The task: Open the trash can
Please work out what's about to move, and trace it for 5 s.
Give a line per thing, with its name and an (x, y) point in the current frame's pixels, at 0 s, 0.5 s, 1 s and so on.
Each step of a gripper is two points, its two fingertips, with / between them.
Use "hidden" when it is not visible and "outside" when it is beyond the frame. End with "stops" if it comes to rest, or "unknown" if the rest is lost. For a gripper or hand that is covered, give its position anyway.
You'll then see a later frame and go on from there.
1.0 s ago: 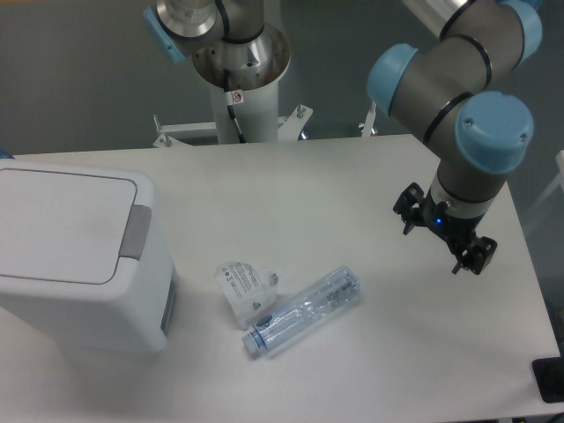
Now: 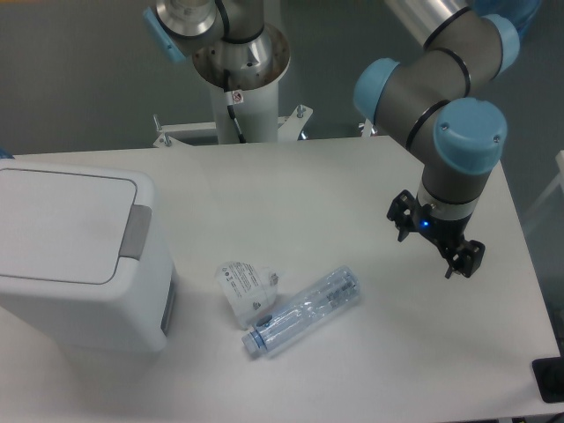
gripper: (449, 272)/(405, 239) (410, 276)/(368, 245) (372, 245)/(333, 214) (364, 246)/(319, 220) (301, 255)/(245, 233) (232, 234)/(169, 204) (208, 242)/(146, 211) (198, 262)/(138, 230) (199, 263)/(140, 232) stops

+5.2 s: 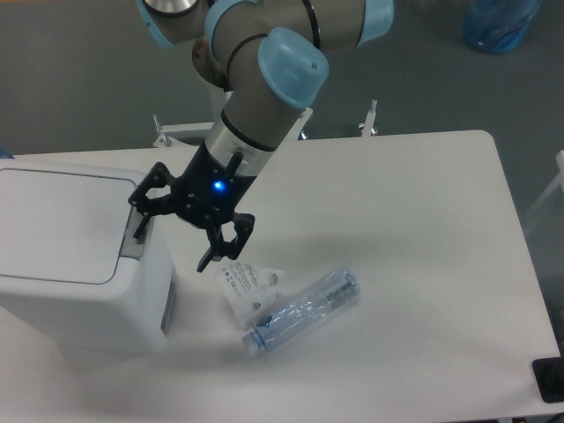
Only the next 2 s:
gripper: (199, 266)/(141, 236) (198, 266)/(141, 235) (199, 266)/(141, 235) (217, 263)/(157, 232) (380, 283)/(321, 267)

